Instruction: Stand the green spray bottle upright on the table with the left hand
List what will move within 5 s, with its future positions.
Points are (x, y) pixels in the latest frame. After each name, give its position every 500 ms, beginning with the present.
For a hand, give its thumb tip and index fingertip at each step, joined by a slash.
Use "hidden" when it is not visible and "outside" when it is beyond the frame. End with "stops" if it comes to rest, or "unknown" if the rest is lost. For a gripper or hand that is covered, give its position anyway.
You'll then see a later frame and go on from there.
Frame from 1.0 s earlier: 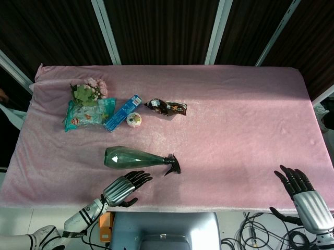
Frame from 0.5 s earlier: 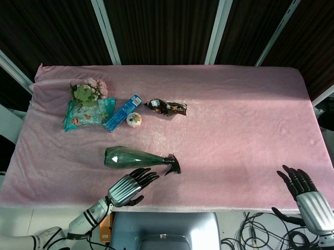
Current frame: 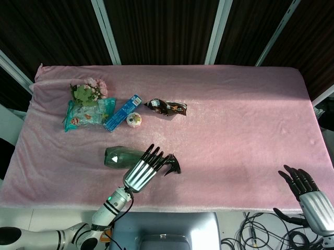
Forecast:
green spray bottle: (139, 158) (139, 158) (137, 157) (135, 149) (122, 144) (107, 142) (103, 146) (101, 147) (99, 148) (98, 149) (96, 149)
left robot hand: (157, 171)/(170, 156) (154, 168)/(165, 151) (151, 165)/(158, 154) (149, 160)/(156, 148) (132, 152)/(134, 135) (110, 146)/(107, 126) (105, 149)/(101, 129) (101, 151)/(98, 132) (100, 152)/(97, 133) (99, 152)/(96, 132) (97, 154)/(90, 129)

